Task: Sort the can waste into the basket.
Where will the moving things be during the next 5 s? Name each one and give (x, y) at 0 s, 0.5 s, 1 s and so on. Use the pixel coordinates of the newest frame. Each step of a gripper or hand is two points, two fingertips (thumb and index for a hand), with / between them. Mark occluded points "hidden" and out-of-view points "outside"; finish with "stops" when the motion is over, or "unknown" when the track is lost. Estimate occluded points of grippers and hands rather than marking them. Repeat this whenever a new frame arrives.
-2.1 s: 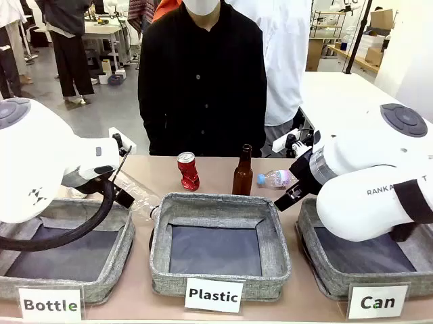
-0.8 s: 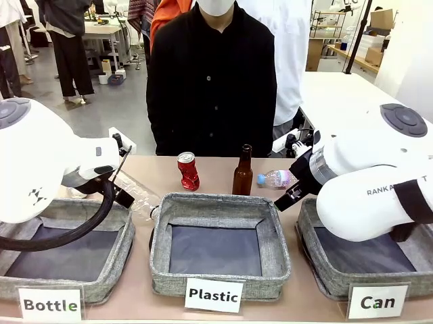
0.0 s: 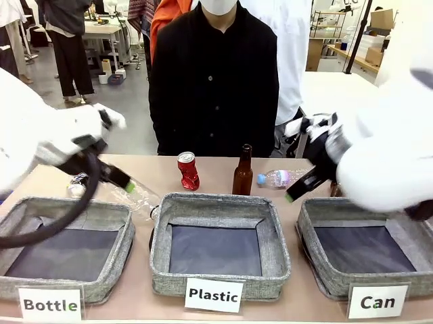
brown glass bottle: (243, 174) (243, 174) (243, 174) (243, 174) (243, 174) (238, 152) (233, 124) (188, 159) (144, 194) (99, 229) (101, 237)
hand on the left: outside outside outside outside outside outside (206, 119)/(202, 124) (176, 150)/(164, 155) (147, 180)/(125, 187) (118, 211)/(87, 218) (142, 188)/(121, 193)
hand on the right: outside outside outside outside (246, 143)/(267, 155) (242, 131)/(252, 144) (238, 116)/(234, 131) (228, 112)/(222, 127) (217, 108)/(210, 123) (206, 104)/(198, 119) (202, 106)/(195, 119)
robot's left gripper: (130, 189)/(106, 178) (1, 157)/outside outside outside outside (33, 162)/(11, 169) (61, 157)/(30, 159) (68, 148)/(38, 150) (81, 150)/(55, 153) outside outside
robot's right gripper: (312, 184)/(288, 198) (386, 145)/(365, 138) outside outside outside stops

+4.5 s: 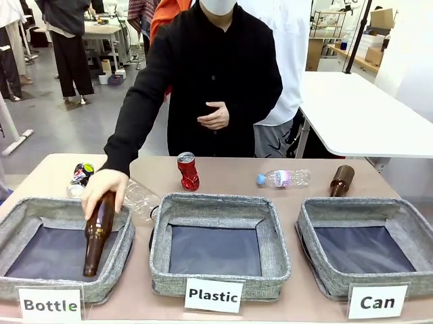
brown glass bottle: (99, 229) (101, 237) (102, 244) stops
crushed black Pepsi can: (80, 180) (80, 180) (80, 180) (80, 180) (80, 180) (81, 180) (81, 181) (79, 181) (73, 174) (41, 165) (7, 165)
hand on the left: (118, 211)/(87, 218) (142, 188)/(121, 193) (166, 164)/(155, 169) outside outside outside outside outside outside (177, 142)/(168, 149) (146, 170)/(129, 180)
hand on the right: (206, 104)/(198, 119) (202, 106)/(195, 119) (197, 108)/(192, 119) (190, 108)/(187, 119) (189, 109)/(187, 121) (192, 109)/(190, 121) (206, 110)/(203, 121) (212, 111)/(209, 122) (211, 111)/(207, 122) stops
robot's left gripper: outside outside outside (53, 150)/(33, 158) (89, 174)/(63, 177) (87, 178)/(58, 181) (88, 180)/(72, 182) (85, 185)/(82, 185) (89, 182)/(77, 184) (60, 156)/(49, 156) outside

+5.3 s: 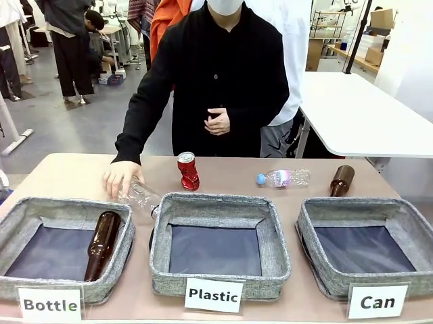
crushed black Pepsi can: hidden (31, 193) (98, 194) (55, 169) hidden (69, 178) (221, 196) (372, 214) (383, 232) (402, 224) (375, 245)
large clear plastic bottle: (133, 193) (156, 157) (216, 187) (224, 237) (219, 248) stops
hand on the left: (143, 182)/(124, 196) (158, 142)/(141, 159) (211, 171)/(209, 186) (225, 221)/(224, 243) (215, 201)/(215, 223) (187, 102)/(180, 113) outside outside outside outside outside
hand on the right: (208, 111)/(204, 122) (207, 111)/(204, 123) (209, 113)/(206, 125) (212, 115)/(209, 127) (212, 115)/(209, 127) (207, 113)/(205, 125) (198, 113)/(196, 124) (189, 113)/(187, 122) (191, 114)/(189, 123) (206, 119)/(204, 124) outside
robot's left gripper: outside (19, 217)/(26, 206) (100, 220)/(106, 204) (32, 191)/(36, 177) outside (78, 207)/(80, 196) (297, 211)/(287, 198) (409, 246)/(391, 232) (373, 256)/(365, 240) (408, 241)/(398, 226) (405, 239)/(389, 215)

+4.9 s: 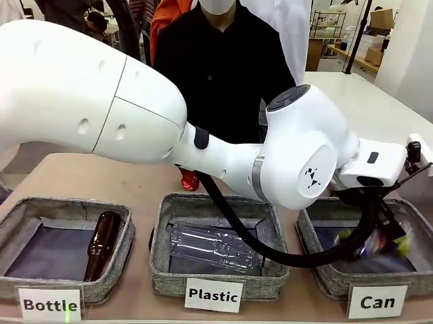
brown glass bottle: hidden (338, 177) (324, 150) (240, 123) (212, 116) (151, 127) (78, 204) (74, 240) (77, 244) stops
crushed black Pepsi can: (376, 243) (371, 250) (367, 250) (366, 250) (363, 250) stops
hand on the left: outside outside outside (216, 112)/(220, 132) (206, 110)/(213, 134) (160, 122)/(142, 136) (99, 190)/(65, 197) (89, 224)/(64, 232) (126, 155)/(115, 162) outside outside
hand on the right: outside (328, 169)/(339, 175) (311, 148)/(330, 157) (244, 120)/(241, 137) (220, 115)/(213, 131) (211, 115)/(203, 130) (211, 117)/(204, 131) (209, 118)/(203, 134) (205, 118)/(198, 133) (196, 117)/(189, 131) (191, 118)/(186, 130)
robot's left gripper: (405, 242)/(385, 213) (409, 230)/(384, 197) (325, 199)/(297, 181) (194, 106)/(178, 112) (26, 120)/(34, 140) outside outside outside outside (21, 172)/(15, 189) outside
robot's right gripper: outside outside outside outside (419, 141)/(415, 113) (408, 143)/(402, 112) stops

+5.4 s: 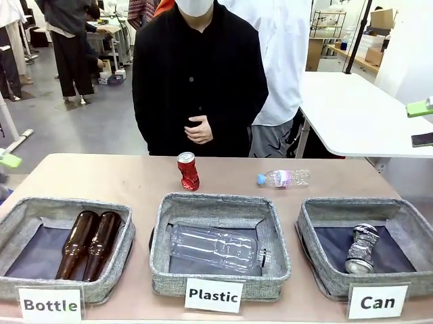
small water bottle with blue cap: (283, 178) (283, 178) (285, 178) (273, 168) (237, 185) (220, 216) (223, 235) stops
hand on the right: (189, 119)/(185, 128) (232, 141)/(236, 149) (266, 161)/(276, 171) (271, 157)/(277, 169) (237, 174)/(236, 190) (228, 172)/(227, 185) (240, 149)/(244, 154) (237, 150)/(240, 155) outside outside outside
robot's left gripper: (12, 165)/(4, 181) (109, 158)/(100, 158) (133, 158)/(139, 160) (138, 169)/(143, 164) (153, 164)/(163, 143) (114, 142)/(123, 126) (58, 133)/(68, 118) (131, 159)/(137, 143) (162, 181)/(167, 164) (178, 179)/(179, 165) (182, 179)/(182, 166)

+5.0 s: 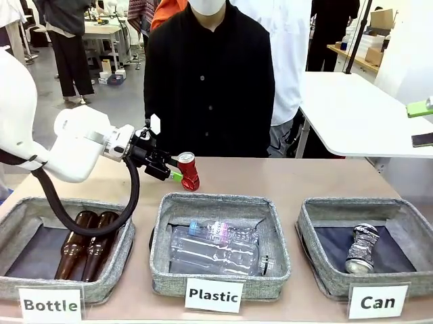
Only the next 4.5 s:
brown glass bottle: (100, 246) (97, 246) (93, 245) (90, 245) (92, 245) (94, 245) stops
brown glass bottle: (76, 244) (72, 244) (69, 244) stops
crushed red can: (188, 171) (190, 173) (192, 174) (194, 175) (160, 166) (127, 156) (93, 147) (89, 154) (197, 171) (314, 174)
robot's left gripper: (182, 179)/(182, 166) (191, 181)/(190, 168) (198, 179)/(198, 171) (201, 176)/(201, 174) (196, 165)/(196, 161) (162, 126)/(163, 122) (101, 151)/(105, 145) (96, 157)/(101, 151) (172, 172)/(174, 167) (337, 154)/(327, 150)
robot's right gripper: (411, 141)/(406, 111) (411, 141)/(406, 111) (411, 141)/(406, 111) (411, 141)/(406, 111) (411, 141)/(406, 111) (411, 141)/(406, 111) (411, 141)/(406, 111) (411, 141)/(406, 111) (422, 147)/(414, 119) outside

